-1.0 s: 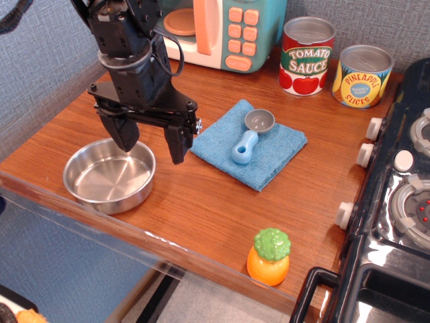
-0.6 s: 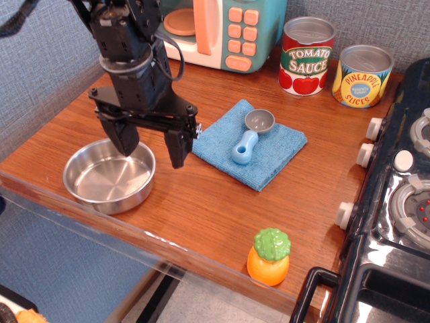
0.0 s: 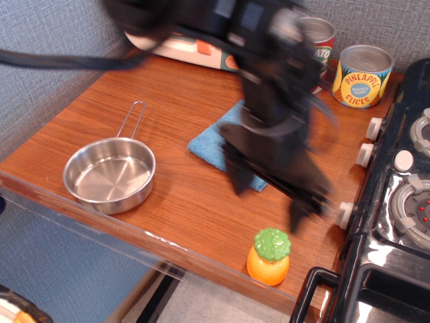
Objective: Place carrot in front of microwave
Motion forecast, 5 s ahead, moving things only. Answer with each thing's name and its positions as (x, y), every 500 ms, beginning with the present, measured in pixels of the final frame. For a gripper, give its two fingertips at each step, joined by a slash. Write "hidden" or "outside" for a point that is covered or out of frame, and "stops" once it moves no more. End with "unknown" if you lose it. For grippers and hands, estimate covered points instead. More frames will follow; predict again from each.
orange toy carrot with green top: (269, 257) (268, 256) (213, 231) (215, 218) (215, 218) (215, 218) (215, 218) (204, 195) (193, 172) (140, 102) (143, 62)
black robot gripper: (239, 194)/(294, 231) (275, 231)/(328, 271) (263, 251)/(317, 291) (248, 233)/(302, 273) (192, 196)/(246, 225) (175, 212)/(226, 238) (181, 217)/(232, 240) (175, 192)/(220, 209) (169, 167)/(209, 178) (120, 106)/(156, 106) (126, 66)/(157, 63)

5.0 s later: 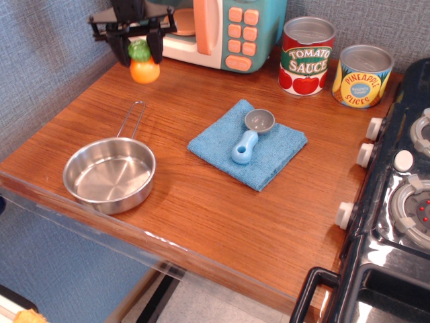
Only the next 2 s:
orange toy carrot with green top: (143, 62) (139, 72) (137, 77) stops
black robot gripper: (126, 66)/(157, 63) (123, 75)/(153, 73) (118, 83)/(153, 81) (110, 43)/(153, 42) (120, 43)/(161, 46)

